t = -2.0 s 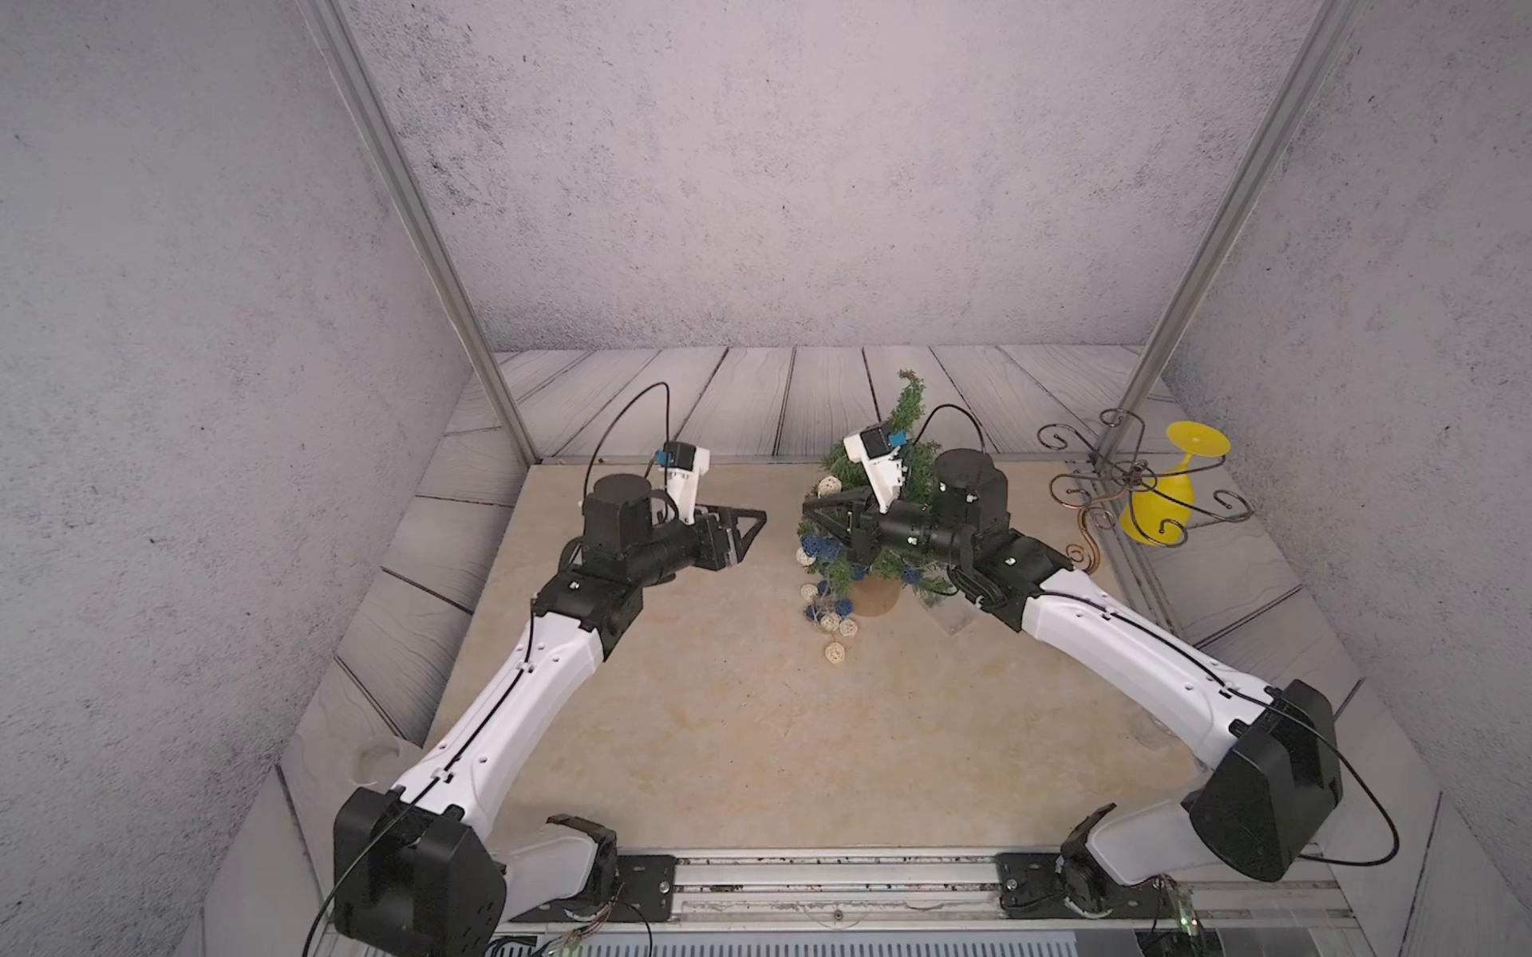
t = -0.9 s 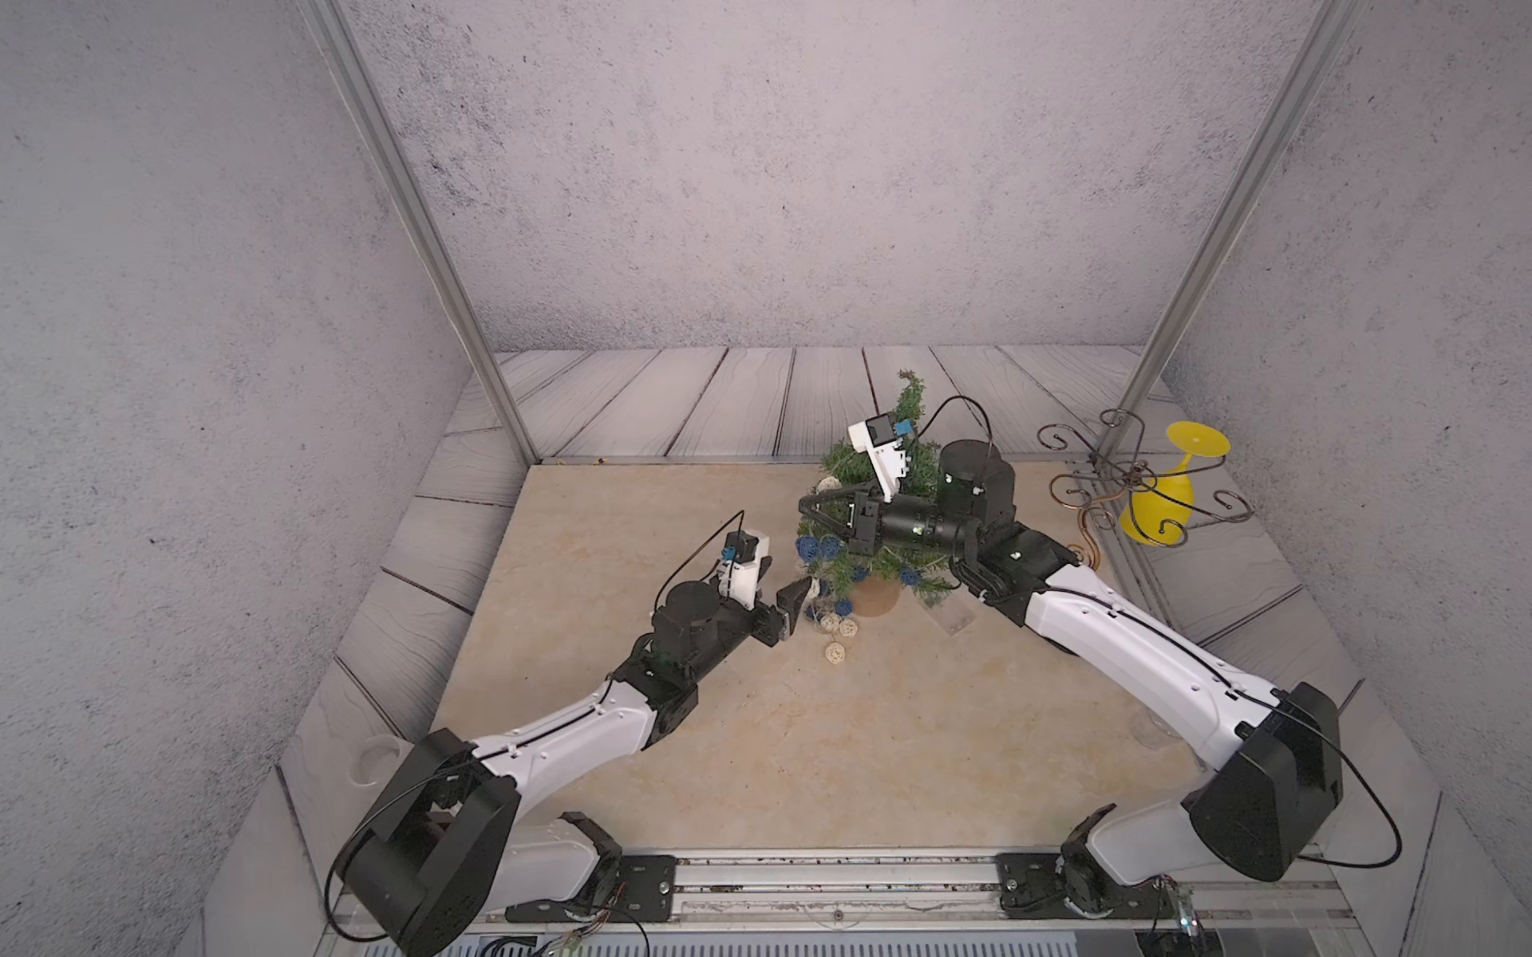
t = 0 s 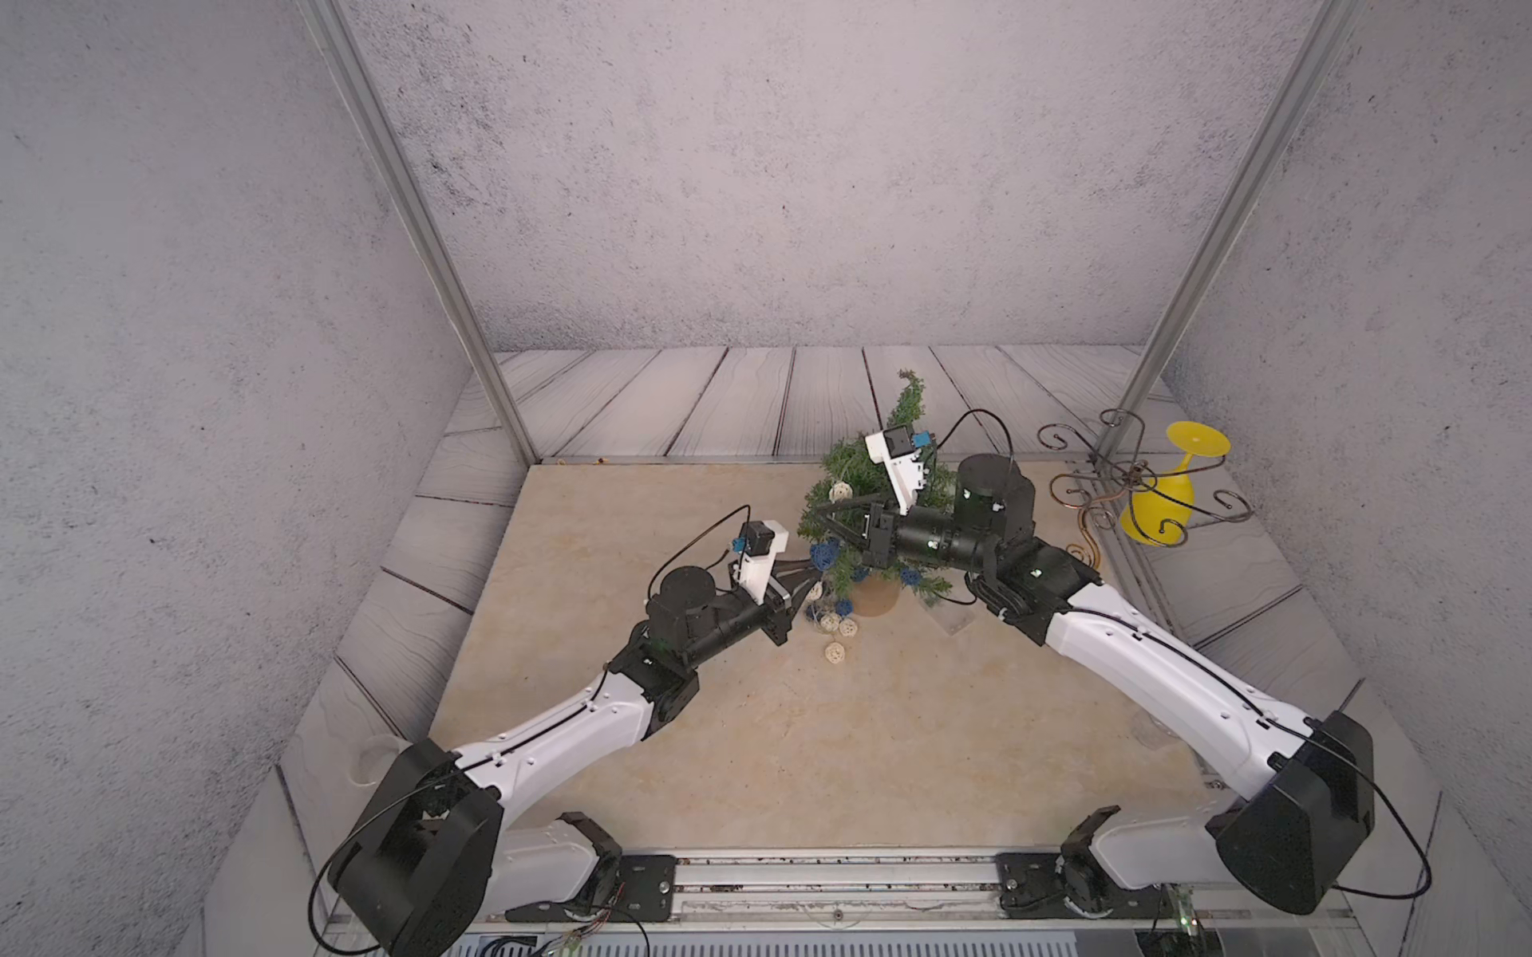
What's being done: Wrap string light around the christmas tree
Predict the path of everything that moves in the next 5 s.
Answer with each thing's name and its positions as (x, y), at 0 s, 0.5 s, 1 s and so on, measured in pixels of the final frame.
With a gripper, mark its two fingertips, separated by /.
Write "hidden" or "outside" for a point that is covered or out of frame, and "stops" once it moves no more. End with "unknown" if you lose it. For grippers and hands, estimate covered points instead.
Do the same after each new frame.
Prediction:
string light with blue and white balls: (855, 584) (855, 586) (855, 596) (851, 631) (855, 640) (859, 632) (911, 618) (932, 597) (956, 555) (951, 517) (957, 481)
robot's left gripper: (813, 563)/(821, 570) (829, 559)/(831, 560) (835, 583)/(836, 585) (850, 604)/(851, 605) (865, 579)/(866, 580) (870, 573)/(871, 574) (859, 552)/(860, 553) (861, 551)/(870, 555) (821, 531)/(850, 543) (816, 451)/(865, 475) (841, 456)/(881, 477)
robot's right gripper: (815, 514)/(816, 514) (816, 521)/(817, 521) (827, 524)/(846, 514) (906, 571)/(952, 553) (868, 653)/(900, 630) (846, 634)/(855, 623) (933, 610)/(935, 609) (979, 569)/(981, 568) (1004, 482)/(1006, 481) (1011, 408)/(1014, 407) (999, 365)/(1001, 364)

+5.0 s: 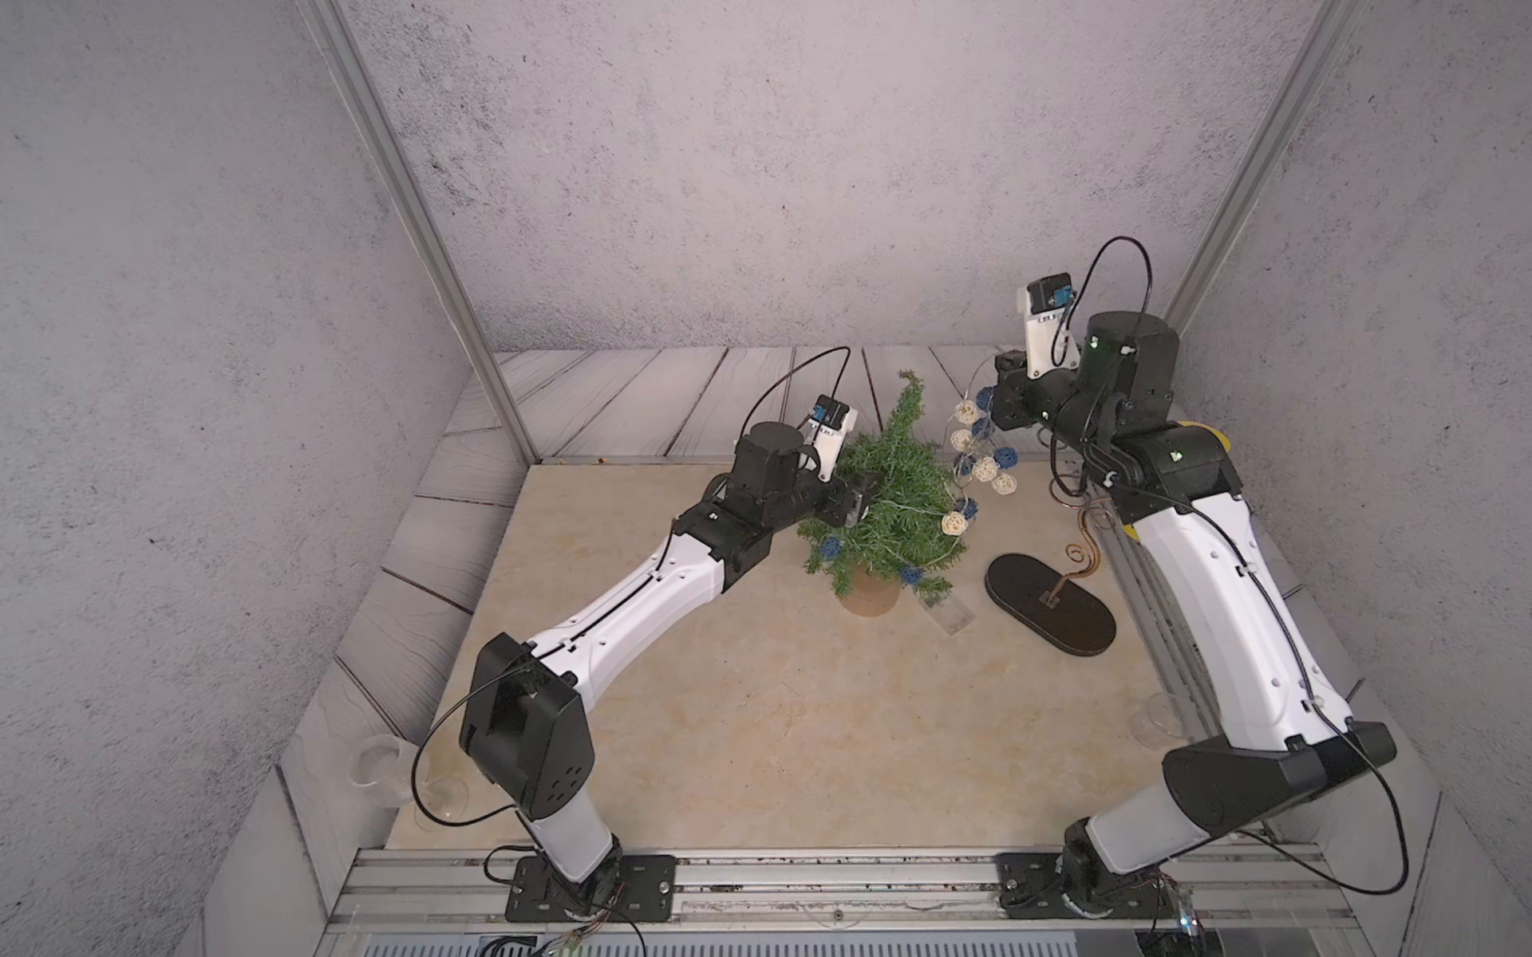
string light with blue and white balls: (958, 478) (934, 459) (922, 481) (910, 504) (910, 510) (910, 510) (910, 514) (910, 512) (910, 512) (905, 508) (896, 499)
robot's left gripper: (841, 456)/(881, 477) (844, 453)/(879, 471) (831, 449)/(866, 466) (831, 390)/(863, 407) (859, 406)/(883, 421) (855, 400)/(884, 418) (860, 405)/(862, 406) (847, 394)/(868, 407) (868, 409)/(872, 412) (863, 410)/(864, 410) (848, 398)/(850, 399)
robot's right gripper: (998, 360)/(1000, 359) (958, 331)/(960, 330) (907, 350)/(909, 349) (879, 385)/(880, 384) (874, 391)/(875, 391) (873, 402)/(874, 402) (872, 411)/(877, 408) (880, 400)/(881, 399) (876, 400)/(877, 399) (872, 408)/(887, 396) (891, 393)/(914, 380)

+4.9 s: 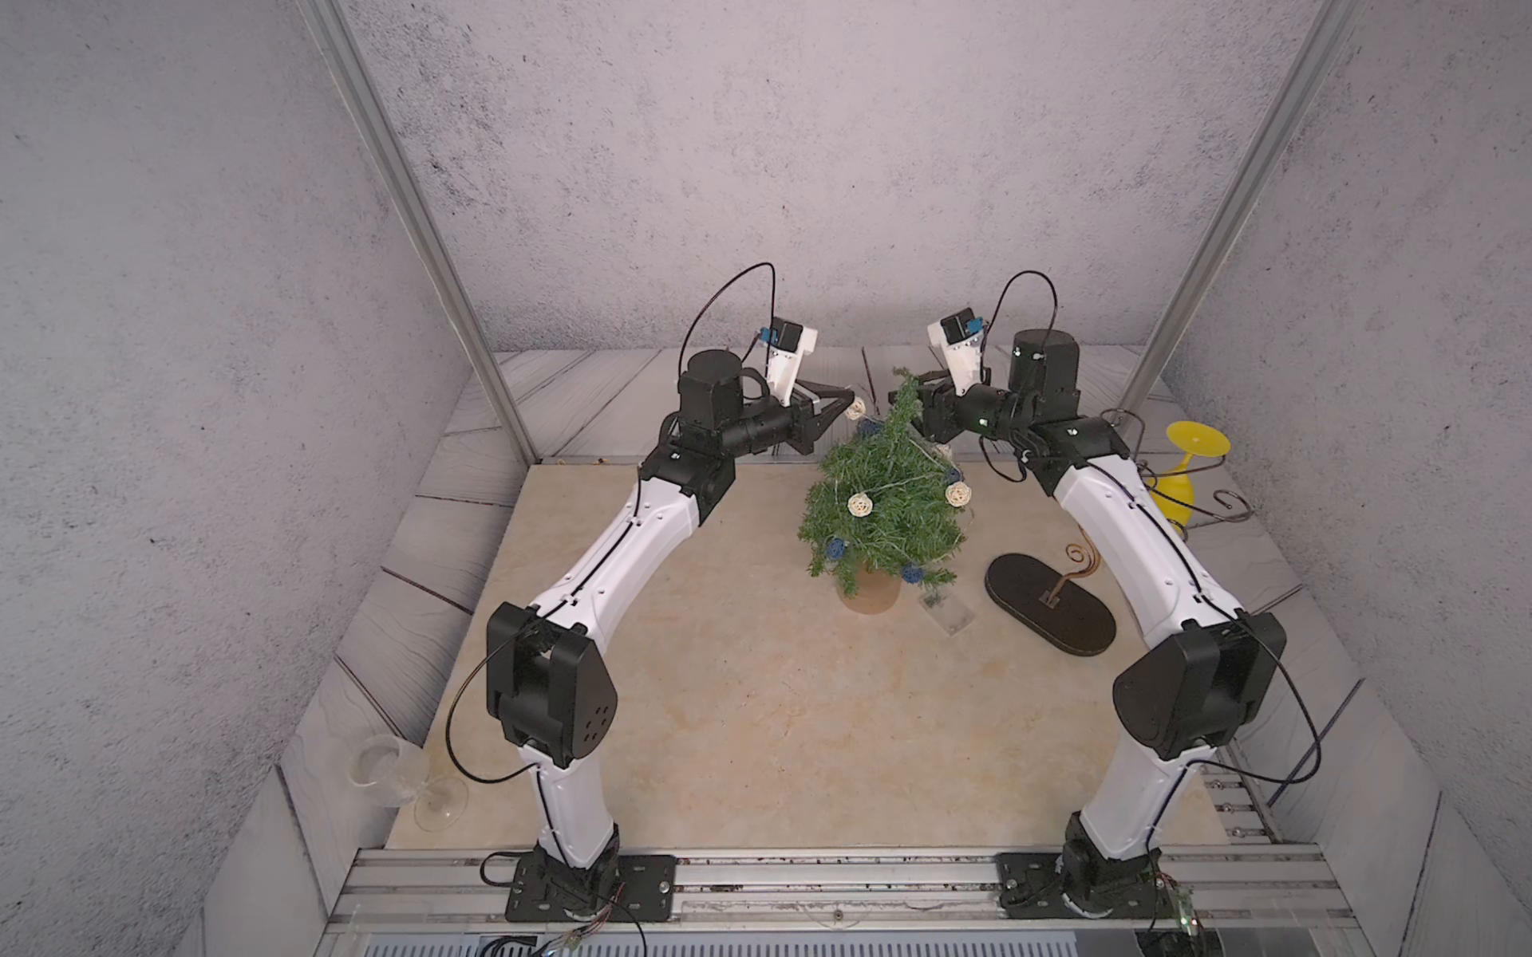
robot's left gripper: (851, 394)/(852, 394) (844, 428)/(845, 429) (845, 449)/(846, 450) (839, 446)/(846, 449) (818, 447)/(841, 454) (755, 451)/(807, 462) (619, 532)/(687, 530) (569, 588)/(635, 580) (569, 596)/(629, 588) (577, 592)/(635, 585) (586, 588)/(644, 585)
robot's right gripper: (888, 396)/(910, 383) (897, 391)/(924, 380) (921, 385)/(951, 375) (941, 434)/(974, 425) (936, 463)/(968, 454) (941, 462)/(993, 449) (968, 552)/(1027, 549) (1013, 576)/(1081, 583) (1014, 585)/(1077, 593) (1009, 576)/(1071, 584) (1005, 576)/(1066, 583)

